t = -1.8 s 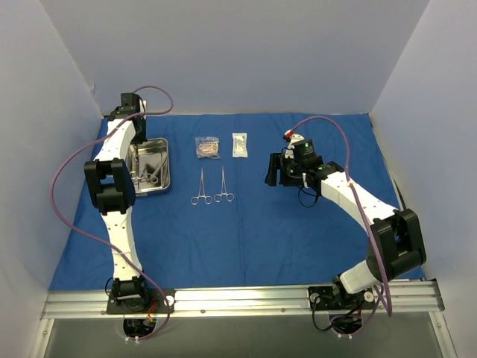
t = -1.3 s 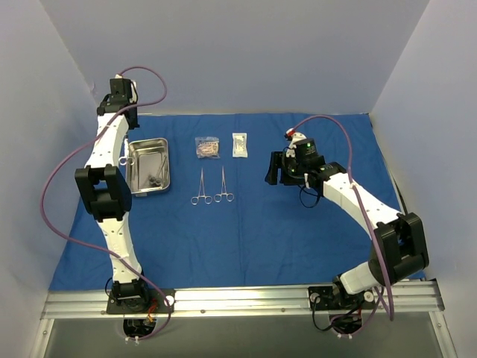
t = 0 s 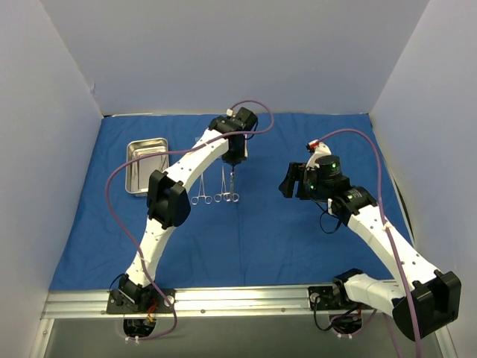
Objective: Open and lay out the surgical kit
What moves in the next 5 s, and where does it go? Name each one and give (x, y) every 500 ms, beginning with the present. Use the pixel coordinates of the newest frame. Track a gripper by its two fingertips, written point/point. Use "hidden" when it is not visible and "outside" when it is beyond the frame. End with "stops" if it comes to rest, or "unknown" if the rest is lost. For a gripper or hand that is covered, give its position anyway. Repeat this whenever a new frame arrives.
broad steel surgical scissors: (232, 187) (207, 224) (199, 233) stops
left gripper: (232, 168)/(235, 168) (207, 204)/(210, 204) (200, 214)/(203, 214) (199, 214)/(202, 214) (198, 214)/(201, 214) (191, 205)/(201, 205) (177, 190)/(199, 189) (154, 178)/(173, 177) (145, 173)/(161, 171) (144, 172)/(157, 171) (139, 166)/(156, 163)
right gripper: (280, 191)/(298, 196) (281, 195)/(298, 201) (279, 195)/(296, 201) (278, 196)/(296, 201) (278, 196)/(295, 201) (278, 196)/(295, 201) (278, 196)/(295, 200) (275, 192)/(292, 196) (273, 191)/(290, 195) stops

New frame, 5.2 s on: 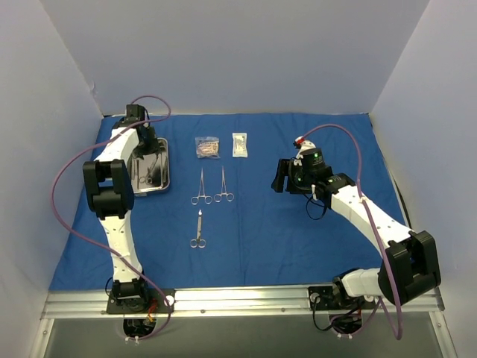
slender steel surgical scissors: (150, 172) (150, 172) (150, 172) (150, 172) (150, 172) (153, 173) (141, 169) (137, 163) (153, 163) (182, 180) (219, 225)
left gripper: (140, 160)/(158, 157) (144, 159)/(158, 158) (150, 157)/(160, 157) (154, 157)/(160, 157) (156, 157)/(160, 157) (157, 157)/(160, 157) (141, 149)/(144, 149) (136, 143)/(139, 143) (151, 143)/(154, 143) (182, 158)/(185, 158) (220, 201)/(223, 201)
right gripper: (272, 188)/(288, 192) (273, 187)/(288, 191) (273, 187)/(288, 191) (273, 187)/(288, 191) (273, 187)/(288, 191) (273, 187)/(288, 191) (273, 187)/(288, 191) (273, 187)/(288, 191) (274, 186)/(290, 191) (275, 187)/(292, 193) (278, 197)/(295, 202)

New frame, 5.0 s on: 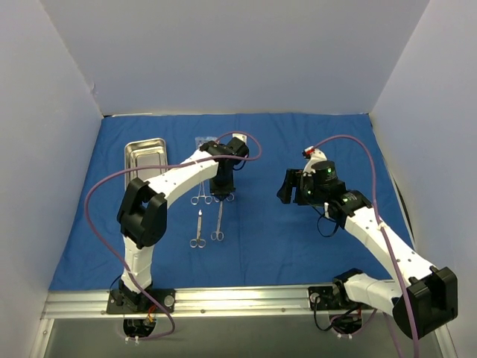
slender steel surgical scissors: (219, 225) (223, 230) stops
left gripper: (220, 201)/(223, 201) (222, 208)/(225, 208) (223, 213)/(226, 213) (223, 209)/(226, 209) (218, 206)/(231, 206) (199, 176)/(223, 174) (148, 158)/(170, 155) (137, 159)/(156, 156) (143, 159)/(159, 154) (149, 157)/(162, 151) (152, 159)/(161, 154)
right gripper: (278, 197)/(295, 202) (280, 202)/(297, 208) (281, 206)/(298, 212) (280, 206)/(297, 212) (280, 206)/(297, 211) (277, 203)/(295, 208) (274, 201)/(290, 204) (271, 197)/(286, 199) (269, 195)/(285, 197) stops

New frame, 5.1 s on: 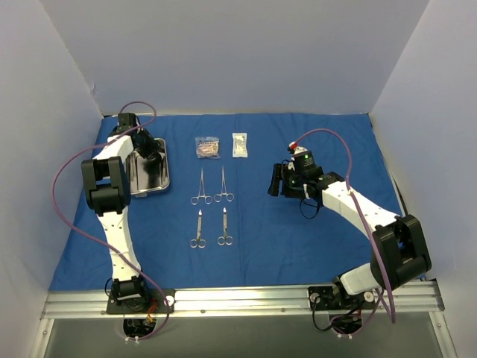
thin steel tweezers: (161, 169) (161, 169) (158, 169) (145, 172) (145, 172) (145, 172) (145, 172) (154, 171) (199, 167) (226, 166) (232, 166)
left gripper: (153, 160)/(161, 155) (156, 160)/(160, 157) (152, 160)/(155, 158) (143, 160)/(146, 158) (135, 158)/(147, 154) (136, 159)/(150, 157) (142, 166)/(148, 165) (151, 165)/(154, 164) (194, 159)/(197, 157) (221, 159)/(224, 157) (227, 160)/(230, 158)
right gripper: (268, 193)/(282, 195) (269, 193)/(282, 195) (268, 193)/(282, 195) (268, 192)/(282, 194) (268, 192)/(283, 194) (268, 192)/(283, 194) (268, 192)/(283, 194) (266, 190)/(281, 193) (249, 181)/(266, 185) (234, 177)/(253, 181) (229, 177)/(242, 181)

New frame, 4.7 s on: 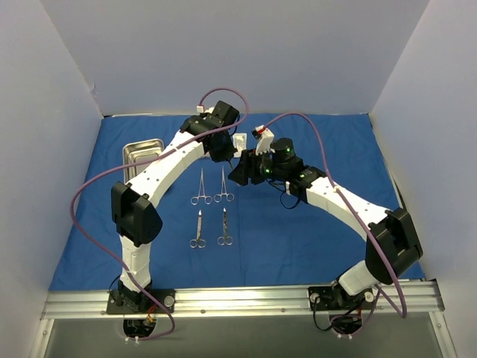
thin steel tweezers: (232, 167) (232, 167) (234, 166) (237, 155) (238, 137) (237, 137) (238, 137) (240, 143) (238, 148) hidden hidden
left gripper: (227, 161)/(230, 160) (227, 159)/(231, 157) (227, 155)/(234, 152) (230, 144)/(239, 138) (236, 130)/(240, 125) (237, 128)/(239, 125) (237, 128)/(239, 126) (237, 135)/(239, 133) (233, 142)/(236, 140) (232, 145)/(235, 142) (222, 147)/(232, 140)
right gripper: (229, 177)/(247, 181) (229, 177)/(239, 180) (232, 173)/(236, 176) (235, 162)/(238, 164) (236, 145)/(238, 148) (235, 145)/(236, 148) (236, 148)/(244, 153) (238, 152)/(254, 159) (233, 157)/(248, 164) (231, 156)/(240, 161) (238, 160)/(243, 162)

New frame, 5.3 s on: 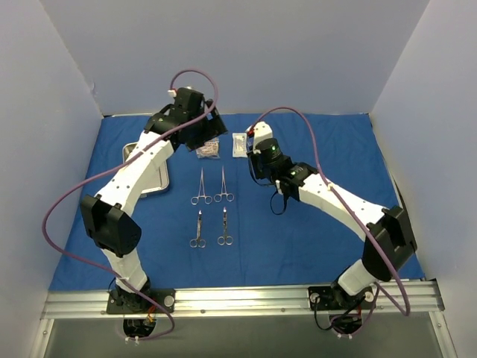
left gripper: (203, 146)/(226, 132) (154, 160)/(179, 148) (144, 164)/(166, 155) (142, 165)/(164, 156) (140, 163)/(162, 158) (144, 156)/(157, 153) (150, 154)/(160, 152) (153, 155)/(160, 152) (156, 155)/(160, 153) (151, 153)/(155, 151) (152, 154)/(156, 152)
right gripper: (251, 163)/(254, 164) (260, 182)/(263, 182) (262, 184)/(265, 184) (257, 185)/(275, 186) (255, 166)/(272, 167) (257, 175)/(274, 176) (257, 176)/(273, 177) (256, 178)/(272, 179) stops

